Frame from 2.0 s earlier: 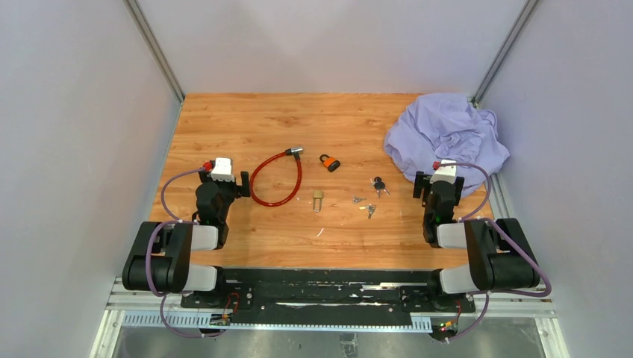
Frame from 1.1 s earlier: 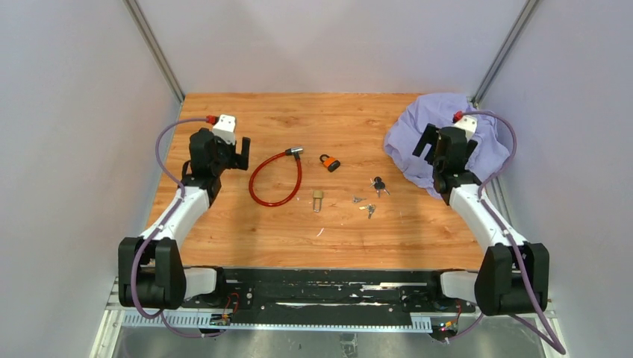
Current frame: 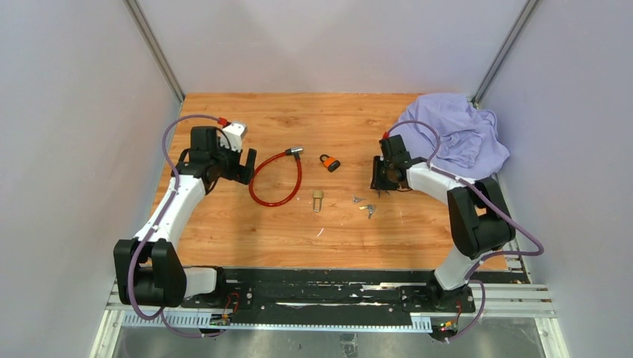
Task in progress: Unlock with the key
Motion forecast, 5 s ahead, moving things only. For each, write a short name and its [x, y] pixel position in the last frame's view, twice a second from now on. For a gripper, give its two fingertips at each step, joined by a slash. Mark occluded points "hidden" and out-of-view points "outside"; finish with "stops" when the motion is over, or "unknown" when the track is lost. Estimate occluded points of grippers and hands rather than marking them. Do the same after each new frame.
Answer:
black-headed key set: [379, 185] [379, 185] [379, 185] [379, 185] [379, 185] [377, 184] [374, 180] [356, 176] [319, 181] [298, 180] [295, 176]
robot's left gripper: [229, 163]/[254, 172] [231, 163]/[255, 173] [231, 164]/[255, 175] [232, 165]/[256, 176] [232, 165]/[255, 177] [233, 165]/[256, 177] [235, 166]/[258, 178] [254, 168]/[274, 184] [281, 177]/[294, 196] [293, 187]/[300, 195] [295, 186]/[300, 190]
robot's right gripper: [373, 186]/[379, 187] [375, 188]/[381, 189] [374, 182]/[380, 183] [377, 184]/[384, 184] [380, 185]/[388, 185] [378, 186]/[385, 186] [377, 185]/[378, 185] [355, 170]/[356, 170] [317, 178]/[317, 178] [293, 178]/[294, 178] [293, 176]/[294, 176]

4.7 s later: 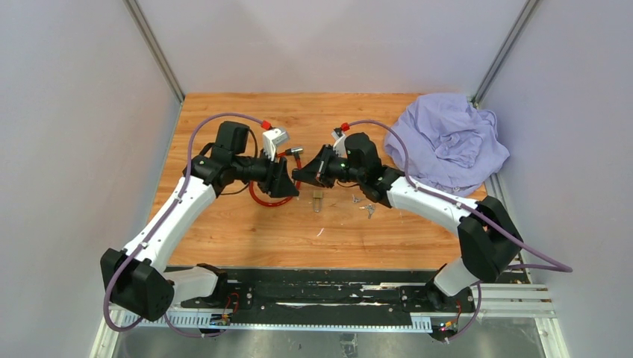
black-headed key set: [296, 179] [294, 174] [291, 169] [286, 166] hidden hidden [270, 192] [298, 174] [306, 170] stops
robot's left gripper: [292, 185]/[299, 192] [295, 184]/[298, 186] [292, 179]/[293, 179] [291, 178]/[291, 178] [265, 179]/[265, 179] [246, 187]/[246, 187] [261, 174]/[261, 174] [294, 152]/[294, 152] [298, 157]/[298, 157] [295, 155]/[295, 155] [292, 152]/[292, 152]
robot's right gripper: [293, 177]/[294, 177] [292, 174]/[293, 174] [288, 169]/[288, 170] [285, 169]/[288, 170] [302, 164]/[313, 169] [334, 147]/[344, 153] [333, 148]/[344, 154] [325, 137]/[334, 137] [301, 159]/[305, 152] [310, 177]/[312, 170] [315, 174]/[318, 163]

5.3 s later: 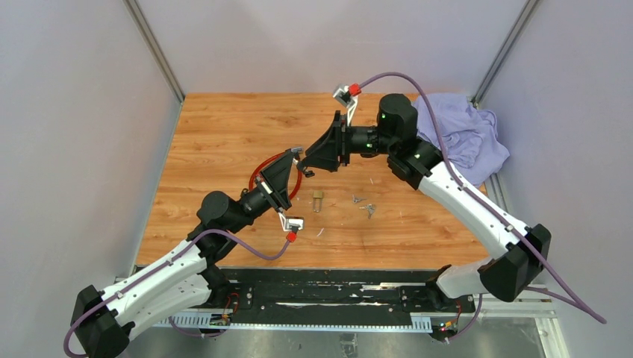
black-headed key set: [306, 169] [304, 170] [302, 172] [302, 175] [305, 177] [308, 177] [312, 177] [314, 186] [316, 196] [312, 202] [308, 208]
robot's left gripper: [292, 153]/[292, 153] [292, 152]/[292, 152] [292, 152]/[292, 152] [291, 152]/[291, 152] [289, 151]/[289, 151] [289, 151]/[289, 151] [274, 137]/[272, 151] [276, 163]/[285, 191] [294, 186]/[302, 205] [298, 198]/[300, 210] [299, 199]/[300, 201]
robot's right gripper: [302, 162]/[305, 154] [298, 164]/[299, 160] [295, 168]/[295, 166] [297, 168]/[297, 167] [298, 165]/[298, 163] [299, 165]/[299, 165] [308, 170]/[308, 170] [321, 181]/[321, 180] [314, 192]/[314, 192] [309, 195]/[309, 195] [305, 201]/[305, 200]

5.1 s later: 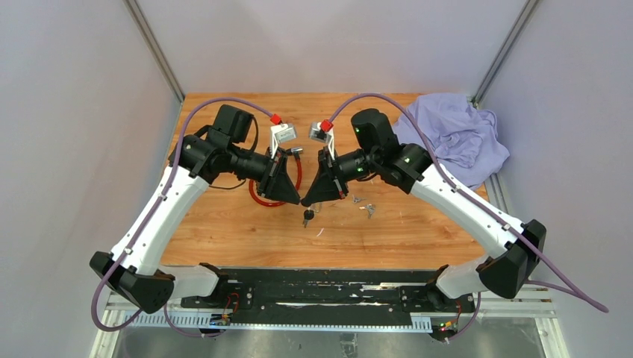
black-headed key set: [307, 210] [308, 206] [310, 202] [311, 199] [312, 196] [317, 194] [344, 188] [372, 192] [376, 192] stops
robot's left gripper: [299, 199]/[300, 200] [299, 197]/[299, 198] [301, 192]/[302, 193] [302, 191]/[302, 191] [303, 190]/[303, 190] [300, 183]/[304, 193] [292, 160]/[306, 181] [319, 151]/[315, 175] [334, 152]/[326, 170] [335, 159]/[329, 169] [328, 167]/[322, 177]
robot's right gripper: [304, 201]/[304, 201] [308, 200]/[308, 197] [310, 188]/[309, 184] [309, 188]/[309, 184] [308, 191]/[308, 189] [309, 191]/[309, 190] [351, 174]/[352, 173] [375, 186]/[375, 186] stops

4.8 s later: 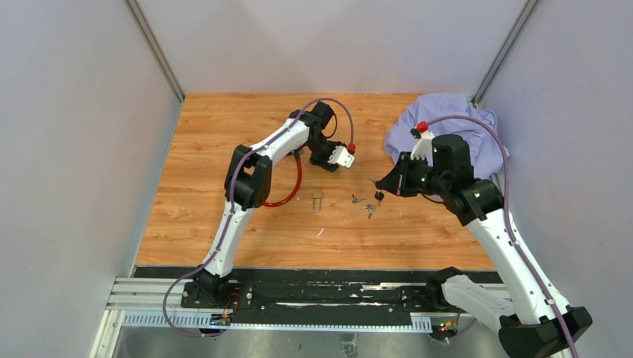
robot's left gripper: [333, 160]/[328, 170] [326, 168]/[315, 185] [324, 172]/[319, 181] [318, 162]/[311, 173] [304, 172]/[300, 183] [307, 159]/[305, 171] [295, 191]/[289, 203] [289, 194]/[285, 205] [297, 186]/[286, 210] [292, 184]/[280, 206] [291, 184]/[280, 199]

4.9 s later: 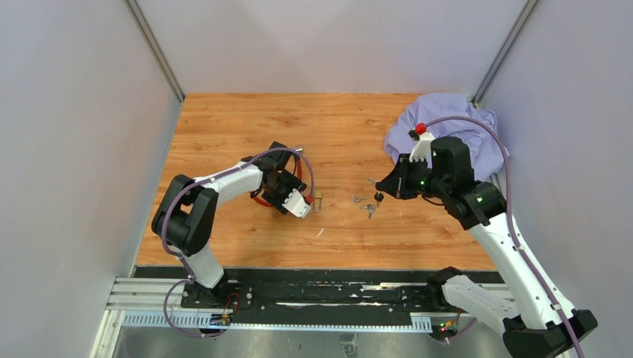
robot's left gripper: [291, 184]/[280, 199] [291, 184]/[282, 196] [290, 190]/[285, 195] [287, 188]/[287, 188] [287, 193]/[284, 196] [292, 189]/[287, 194] [294, 190]/[287, 194] [289, 191]/[289, 191] [297, 187]/[280, 209] [306, 193]/[290, 214] [306, 193]/[294, 208]

